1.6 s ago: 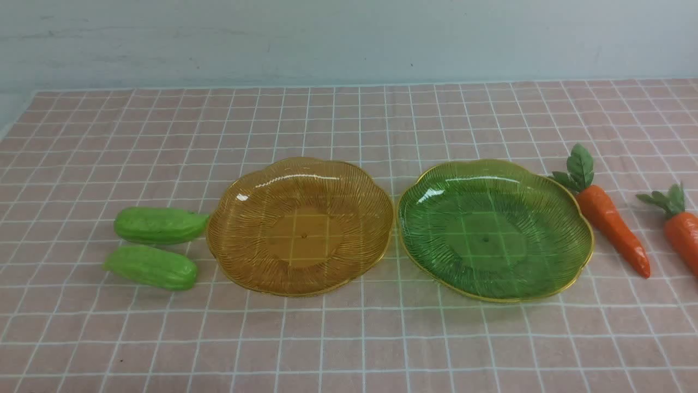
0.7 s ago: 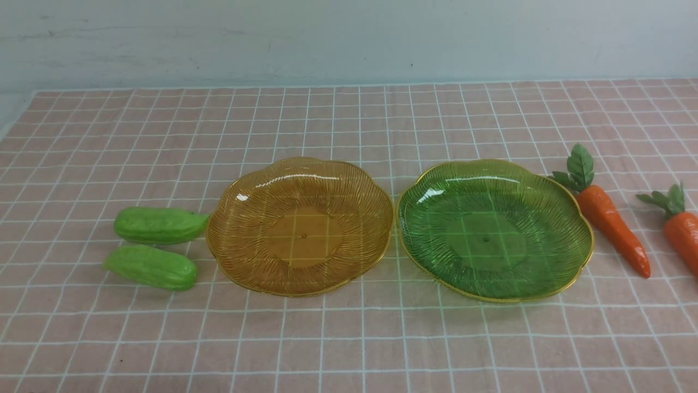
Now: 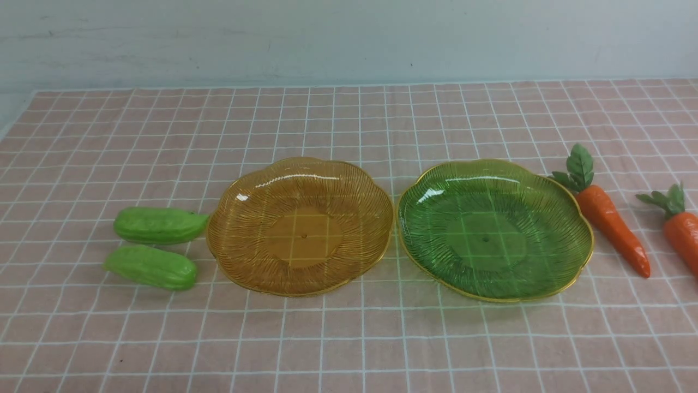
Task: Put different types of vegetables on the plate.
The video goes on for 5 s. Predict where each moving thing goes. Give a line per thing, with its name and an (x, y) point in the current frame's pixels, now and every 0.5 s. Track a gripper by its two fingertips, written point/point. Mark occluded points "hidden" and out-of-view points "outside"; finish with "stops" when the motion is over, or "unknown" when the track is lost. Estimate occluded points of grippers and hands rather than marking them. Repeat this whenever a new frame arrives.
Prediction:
green cucumber: (152, 267) (152, 267) (152, 267) (152, 267) (152, 267) (150, 269) (151, 252) (221, 231) (294, 217) (321, 208) (329, 205)
left gripper: outside outside (110, 315)/(97, 294) (181, 344)/(197, 303) (113, 265)/(154, 220) (115, 292)/(172, 222) (126, 258)/(178, 225) (196, 227)/(243, 219) (185, 212)/(237, 192) (143, 221)/(190, 189) (142, 234)/(171, 210)
right gripper: outside outside outside (686, 291)/(692, 271) (693, 297)/(697, 279) (687, 304)/(692, 284) (687, 315)/(691, 293) outside outside outside outside

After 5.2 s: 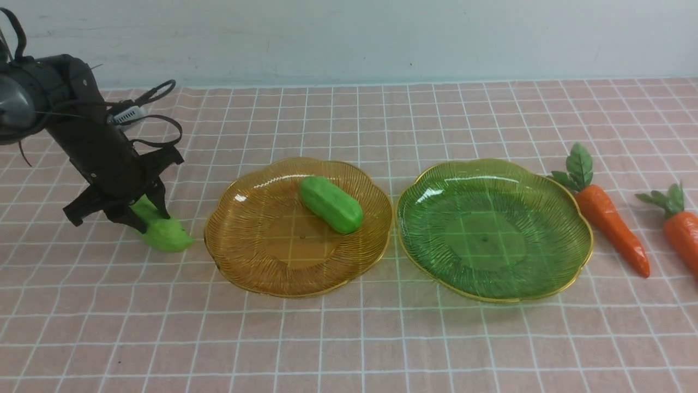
green cucumber: (158, 224) (197, 228) (235, 232) (274, 236) (270, 236) stops
orange carrot with leaves: (604, 213) (604, 213) (604, 213) (604, 213) (604, 212) (607, 197) (597, 178) (509, 215) (457, 238) stops
orange carrot with leaves: (682, 229) (682, 229) (682, 229) (682, 229) (682, 229) (682, 229) (682, 229) (682, 229) (683, 229) (688, 223) (673, 196)
left gripper: (144, 229)/(167, 216) (181, 211)/(211, 206) (217, 194)/(254, 195) (254, 176)/(298, 184) (258, 174)/(295, 182) (260, 174)/(293, 180) (260, 174)/(293, 180) (260, 174)/(293, 180) (260, 174)/(293, 180) (255, 171)/(289, 178) (235, 158)/(268, 168)
right gripper: outside outside outside (637, 249)/(629, 222) (627, 254)/(634, 222) (623, 250)/(642, 222) (627, 234)/(656, 222) (629, 236)/(677, 225) (643, 246)/(692, 234) (670, 255)/(697, 241) (664, 211)/(691, 201)

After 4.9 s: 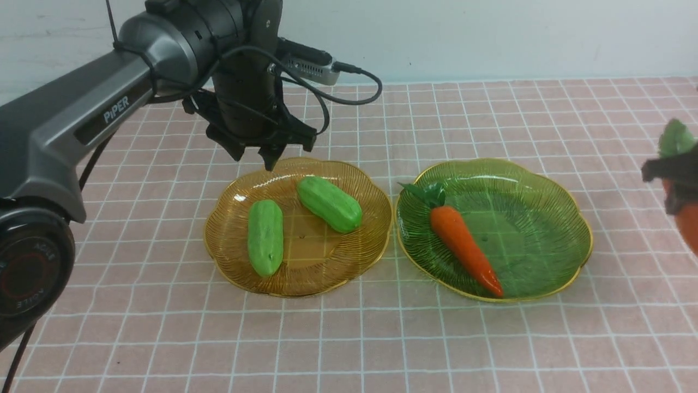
orange carrot with leaves: (686, 193) (590, 211) (495, 228) (484, 230) stops
left gripper: (237, 159)/(269, 169) (226, 149)/(260, 160) (216, 139)/(250, 151) (218, 139)/(250, 150) (238, 140)/(263, 148) (262, 140)/(279, 144) (272, 123)/(282, 125) (154, 201)/(164, 198) (46, 329)/(49, 316) (60, 348)/(53, 332) (63, 382)/(57, 371)
right gripper: (670, 212)/(697, 202) (627, 204)/(652, 197) (584, 196)/(607, 193) outside outside outside outside outside outside outside outside

